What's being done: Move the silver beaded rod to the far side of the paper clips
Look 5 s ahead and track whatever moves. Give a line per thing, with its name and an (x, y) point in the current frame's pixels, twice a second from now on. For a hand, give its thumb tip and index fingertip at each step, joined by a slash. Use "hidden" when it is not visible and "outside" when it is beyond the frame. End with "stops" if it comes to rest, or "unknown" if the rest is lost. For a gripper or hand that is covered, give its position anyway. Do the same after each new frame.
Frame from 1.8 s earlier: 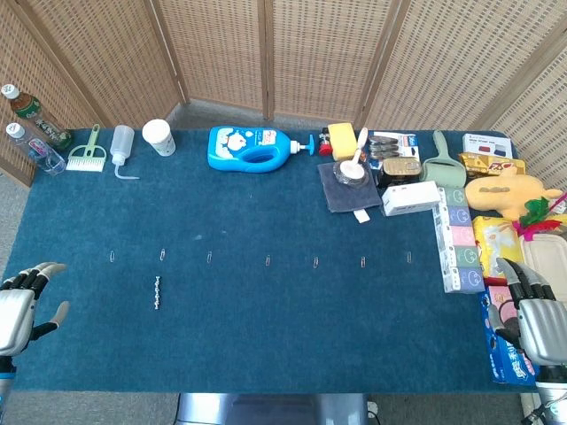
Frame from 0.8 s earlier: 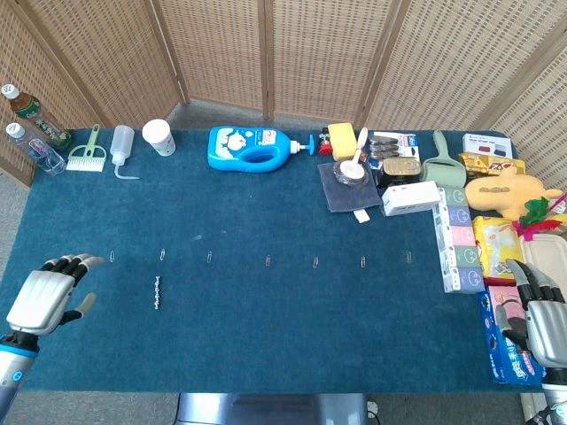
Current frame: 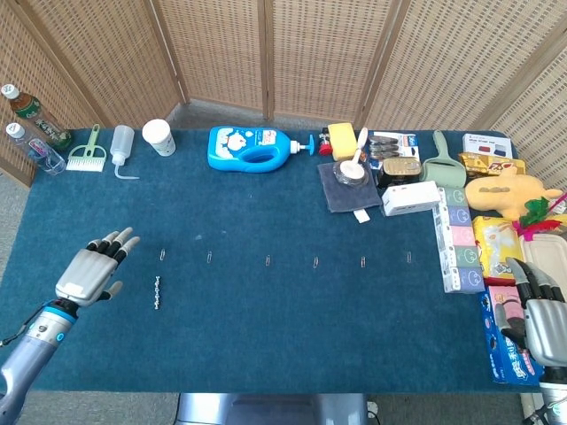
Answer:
silver beaded rod: (157, 293) (157, 293) (157, 293) (157, 293) (157, 293) (157, 293) (160, 292) (164, 288) (168, 284) (172, 280) (174, 280)
left robot hand: (120, 283)/(139, 239) (130, 296)/(147, 251) (139, 301)/(153, 257) (149, 302)/(164, 259) (151, 301)/(166, 259) (154, 301)/(169, 258) (159, 298)/(174, 256) (165, 294)/(180, 252) (173, 289)/(187, 248) (180, 283)/(193, 242) (186, 282)/(198, 240)
right robot hand: (498, 305)/(508, 259) (497, 304)/(507, 258) (503, 305)/(513, 259) (516, 310)/(528, 264) (520, 312)/(533, 266) (524, 314)/(538, 268) (529, 315)/(544, 269) stops

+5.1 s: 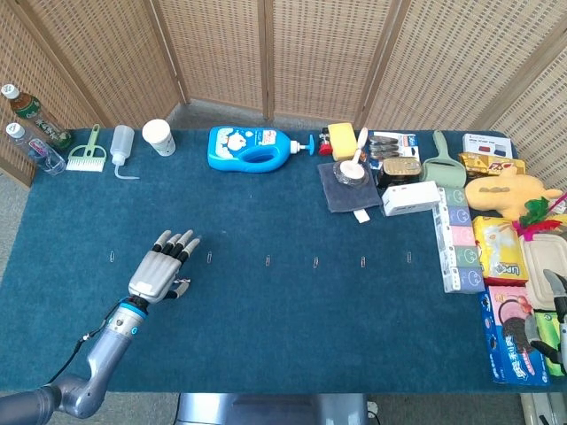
left robot hand: (187, 282)/(198, 240) (177, 274)/(182, 255) (177, 273)/(181, 261) (177, 277)/(180, 266) (175, 280)/(179, 269) (176, 281)/(180, 271) (182, 283)/(185, 273) stops
right robot hand: (530, 316)/(545, 270) (525, 314)/(540, 268) (527, 314)/(543, 269) (529, 315)/(544, 270) (530, 316)/(546, 271) (532, 318)/(548, 272) (536, 320)/(553, 275) (539, 322)/(557, 277) stops

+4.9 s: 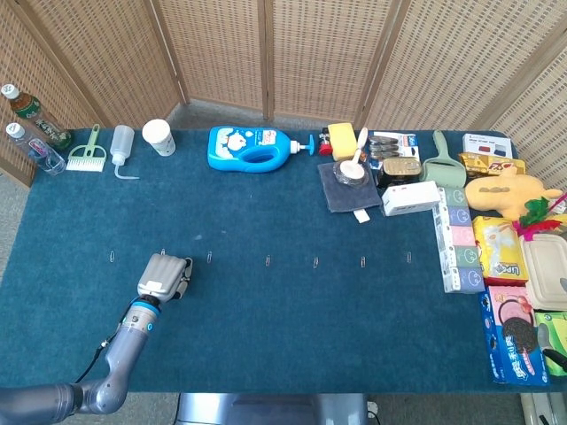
silver beaded rod: (174, 280) (170, 278) (167, 272) (154, 255) (132, 251) (108, 246) (111, 250) (126, 249) (146, 247) (171, 246) (174, 247)
left robot hand: (186, 282)/(188, 274) (183, 282)/(184, 274) (180, 276)/(182, 268) (166, 259)/(167, 251) (144, 251)/(144, 244) (119, 245)/(118, 238) (122, 248)/(122, 242) (137, 247)/(137, 241) (156, 245)/(156, 239) (182, 245)/(182, 239) (185, 246)/(186, 240)
right robot hand: (542, 324)/(561, 279) (542, 324)/(561, 279) (541, 323)/(560, 278) (534, 320)/(552, 274) (526, 317)/(543, 272) (520, 316)/(536, 271) (518, 316)/(534, 271) (519, 317)/(536, 271) (522, 318)/(539, 273) (530, 321)/(548, 275) (530, 321)/(548, 275)

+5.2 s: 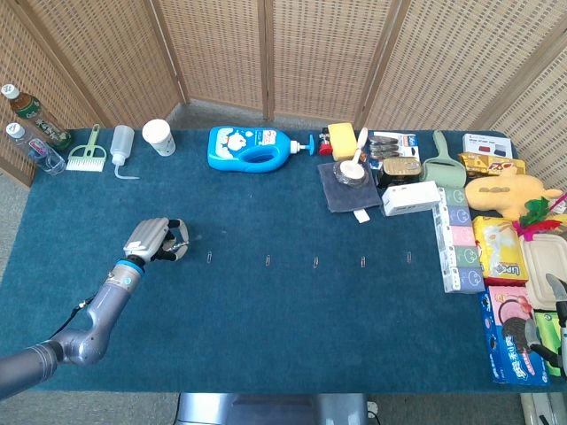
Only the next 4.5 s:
silver beaded rod: (175, 247) (202, 249) (219, 252) (201, 227) (189, 207) (187, 198) (198, 208) stops
metal paper clip: (209, 257) (209, 257) hidden hidden hidden hidden hidden (187, 214) stops
left robot hand: (186, 246)/(187, 240) (214, 250)/(215, 243) (229, 254)/(231, 247) (213, 230)/(214, 223) (201, 210)/(202, 203) (198, 201)/(199, 194) (206, 206)/(206, 195) (198, 223)/(205, 195) (120, 247)/(115, 212) (47, 294)/(33, 259)
right robot hand: (530, 321)/(547, 274) (535, 322)/(555, 277) (539, 323)/(558, 278) (536, 322)/(554, 277) (532, 321)/(550, 276) (532, 321)/(549, 276) (536, 322)/(555, 278) (523, 313)/(540, 267) (496, 300)/(506, 255) (486, 306)/(493, 260)

